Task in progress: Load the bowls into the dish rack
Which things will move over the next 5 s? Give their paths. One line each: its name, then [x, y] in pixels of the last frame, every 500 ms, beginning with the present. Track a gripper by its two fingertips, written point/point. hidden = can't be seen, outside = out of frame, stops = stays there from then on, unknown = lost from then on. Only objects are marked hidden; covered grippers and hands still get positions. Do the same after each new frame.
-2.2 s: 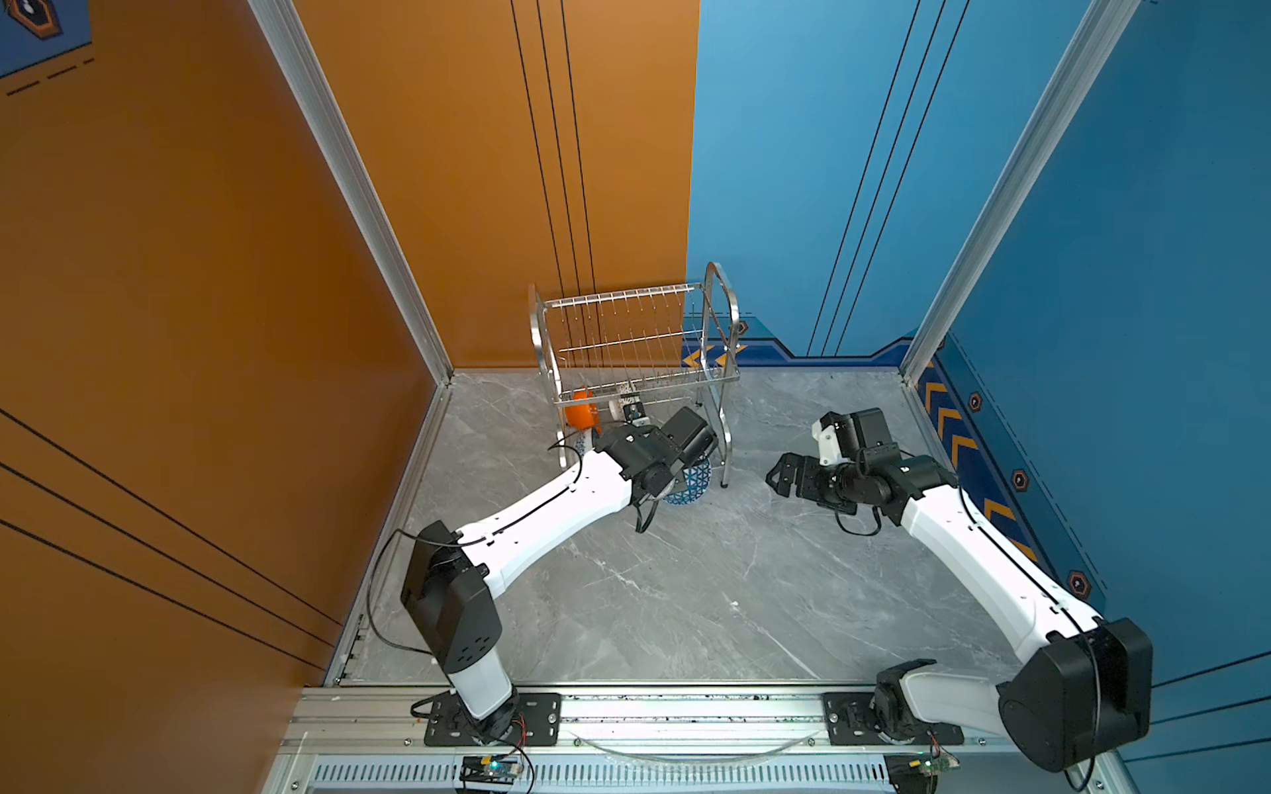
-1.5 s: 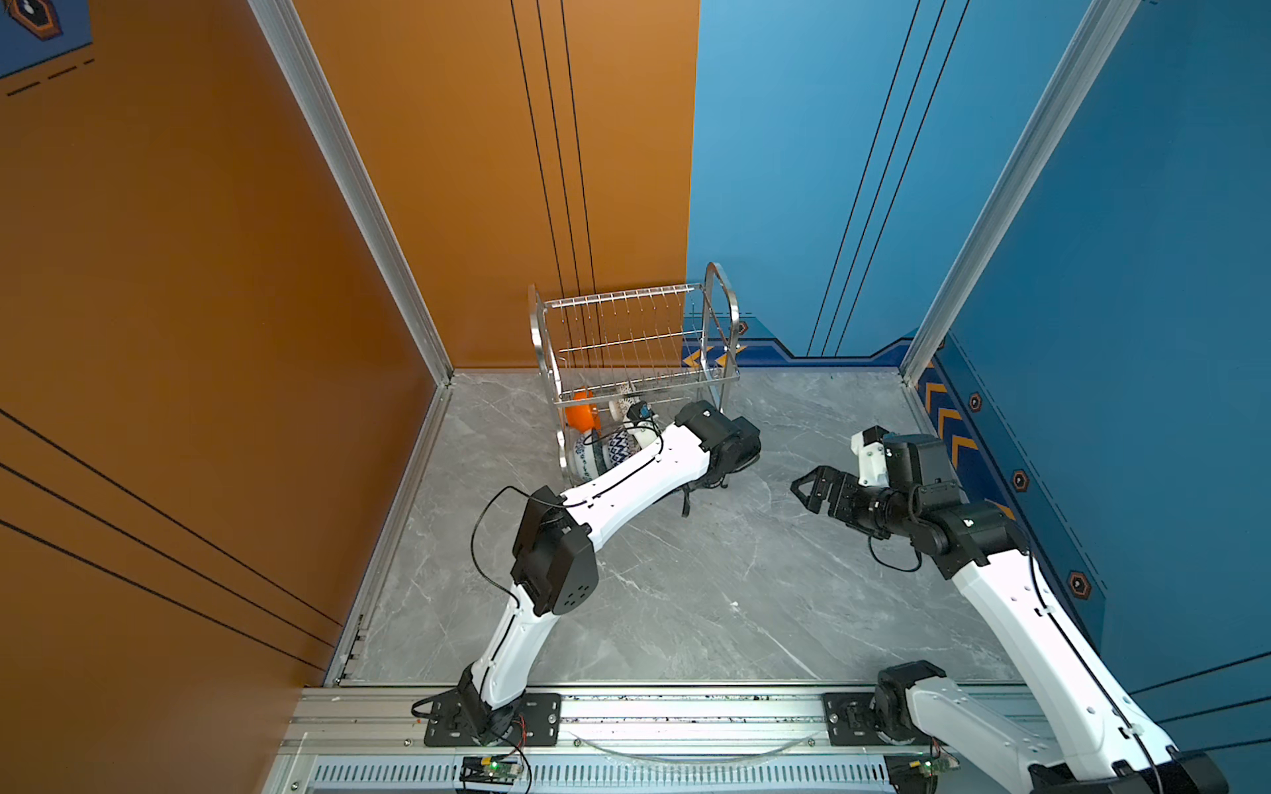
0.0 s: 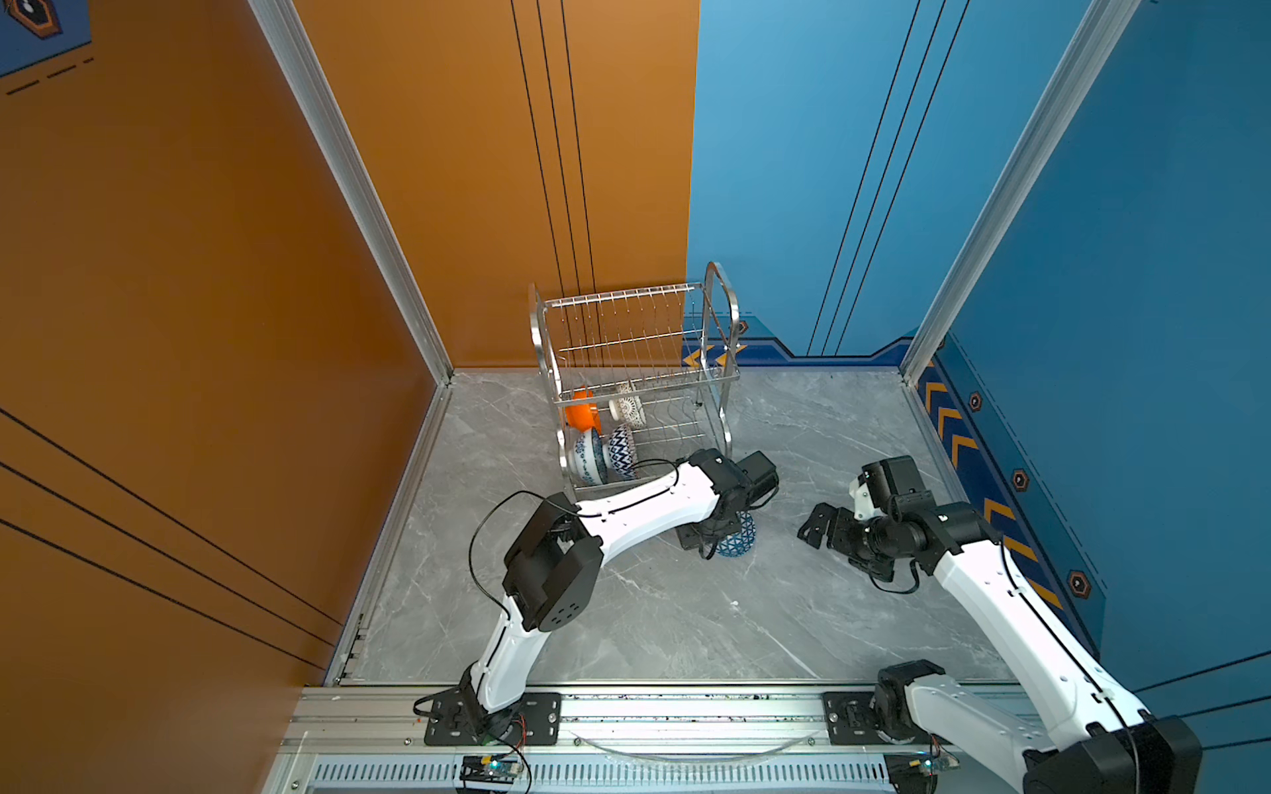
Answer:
blue patterned bowl with red-and-white side: [731, 530] [739, 522] [740, 526] [742, 529] [744, 531] [739, 530] [706, 490] [664, 468] [653, 458] stops
robot's left gripper: [697, 533]/[700, 532] [708, 530]/[711, 529] [713, 535]/[725, 531] [655, 503]/[701, 480] [589, 524]/[629, 492] [579, 530]/[615, 494] [576, 522]/[612, 486] [578, 517]/[615, 482] [577, 511]/[614, 476] [573, 516]/[611, 480] [564, 519]/[601, 482]
robot's right gripper: [799, 536]/[846, 559] [771, 540]/[812, 546] [769, 541]/[808, 544] [758, 540]/[796, 536] [700, 550]/[725, 533] [716, 546]/[717, 545] [680, 486]/[682, 486] [649, 457]/[650, 457] [649, 442]/[649, 443] [646, 435]/[646, 436] [642, 434]/[642, 435]

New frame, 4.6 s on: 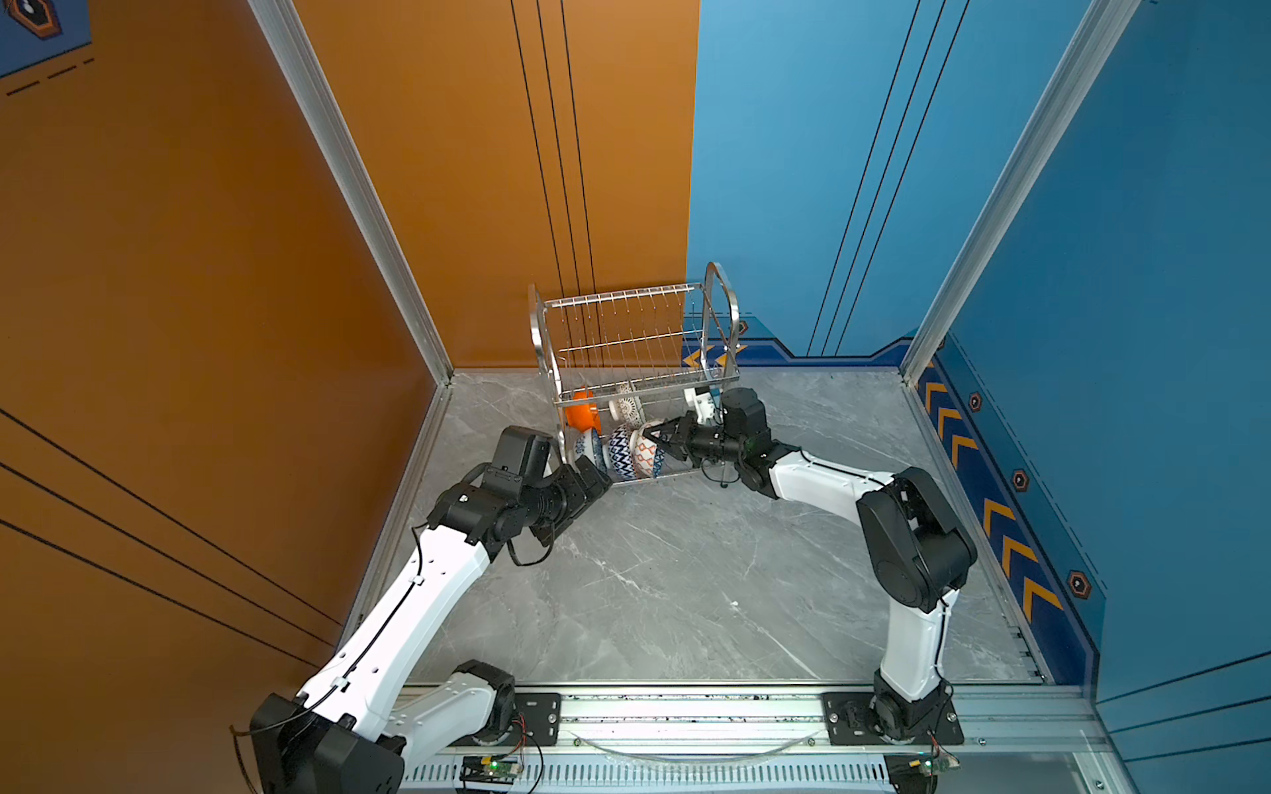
robot's right gripper: [645, 434]/[645, 435] [642, 435]/[642, 435] [641, 435]/[641, 435] [642, 439]/[643, 439] [644, 443]/[645, 443] [645, 442]/[645, 442] [647, 440]/[649, 441] [647, 446]/[652, 448] [650, 455]/[660, 458] stops

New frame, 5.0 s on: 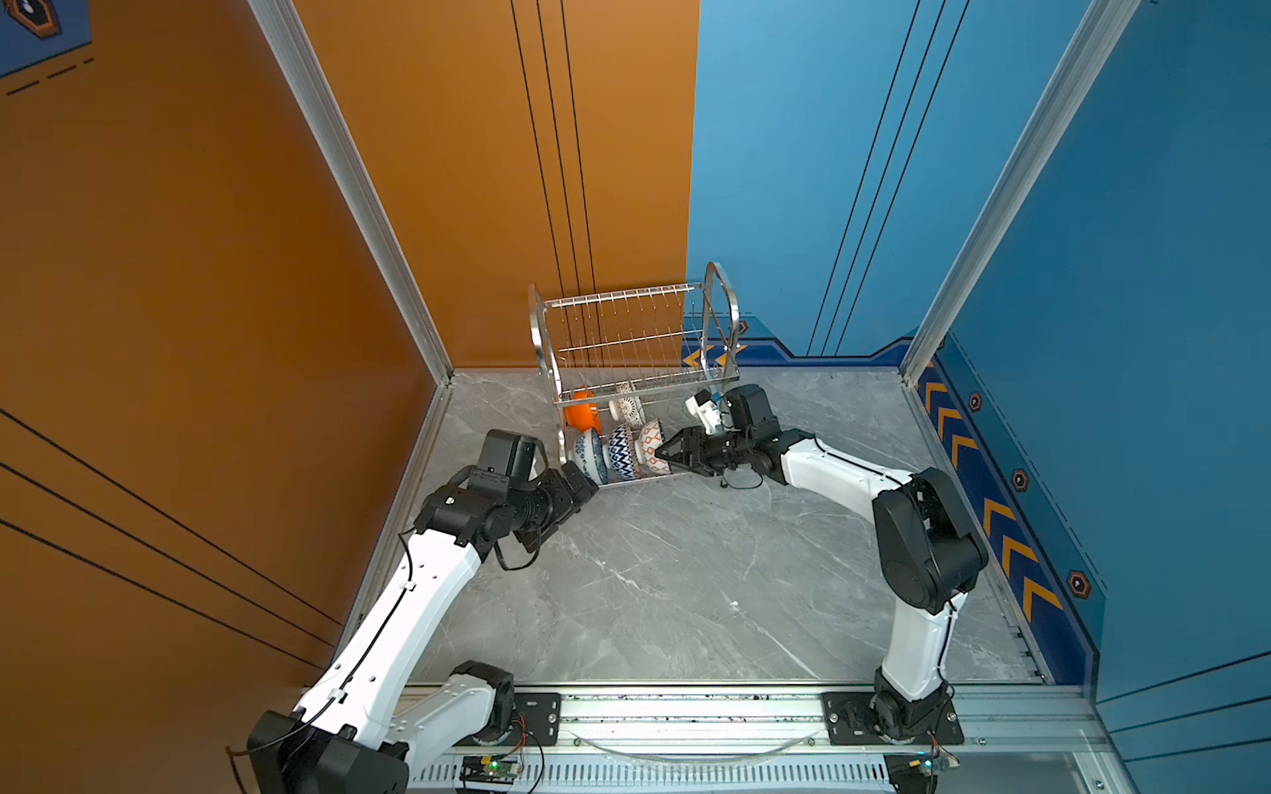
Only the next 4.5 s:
robot's left gripper: [558, 523]/[596, 487] [557, 522]/[597, 487] [534, 515]/[571, 478] [492, 503]/[536, 470] [456, 528]/[506, 508] [460, 505]/[509, 488] [499, 484]/[547, 482] [486, 484]/[535, 478] [486, 483]/[535, 477] unknown
robot's right gripper: [656, 454]/[669, 461] [659, 457]/[674, 464] [674, 462]/[698, 473] [743, 450]/[776, 468] [862, 482]/[913, 507] [871, 508]/[923, 532] [870, 478]/[919, 502] [829, 476]/[878, 484] [829, 471]/[879, 479] unknown

